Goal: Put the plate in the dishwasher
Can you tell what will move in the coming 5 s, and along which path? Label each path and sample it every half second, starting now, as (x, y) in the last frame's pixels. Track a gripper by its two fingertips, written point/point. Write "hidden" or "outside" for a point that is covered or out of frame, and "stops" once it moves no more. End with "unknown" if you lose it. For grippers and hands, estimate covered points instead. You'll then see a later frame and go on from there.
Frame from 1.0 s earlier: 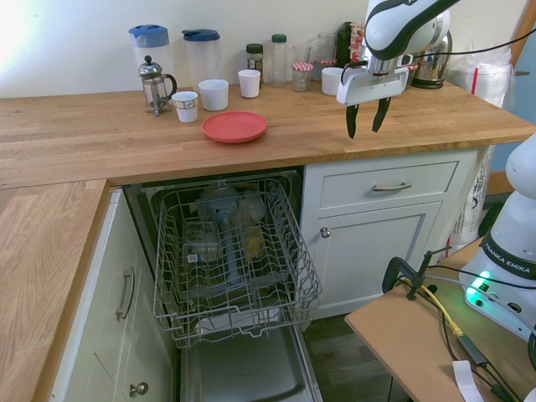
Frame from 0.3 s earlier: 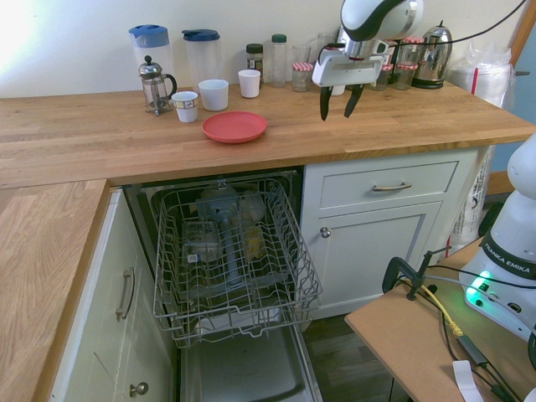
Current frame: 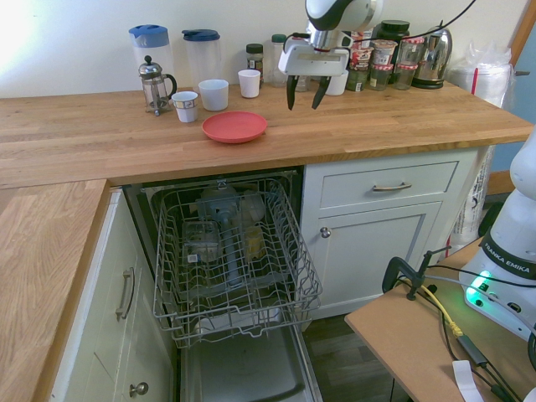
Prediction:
red plate: (234, 126) (234, 126) (234, 126) (234, 126) (234, 126) (230, 127) (232, 125) (234, 118) (234, 82) (235, 89) (236, 96)
robot gripper: (291, 110)/(314, 109) (258, 111)/(282, 114) (243, 115)/(267, 121) (242, 118)/(266, 124) (244, 121)/(265, 125) (249, 125)/(261, 125) (254, 121)/(262, 121) (260, 114)/(264, 113) (259, 73)/(263, 71) (255, 67)/(258, 65) (250, 67)/(253, 64)

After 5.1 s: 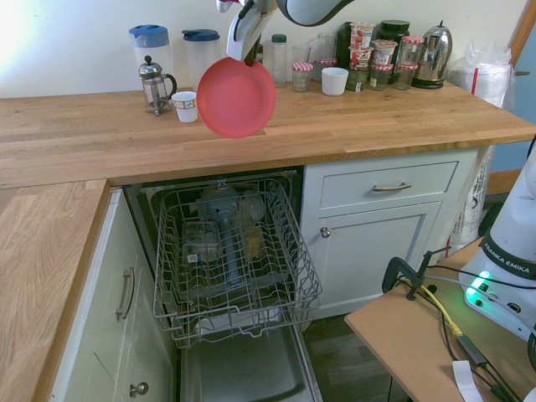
red plate: (236, 97) (213, 104) (207, 111) (197, 116) (195, 154) (192, 205) (190, 234) (196, 247) (202, 258) (204, 264) (204, 268)
robot gripper: (250, 67)/(252, 64) (223, 74)/(225, 70) (214, 85)/(215, 81) (205, 91)/(206, 87) (204, 136)/(204, 132) (199, 194)/(200, 190) (194, 227)/(195, 223) (199, 243)/(200, 239) (205, 256)/(206, 252) (206, 264)/(206, 258) (205, 269)/(205, 262)

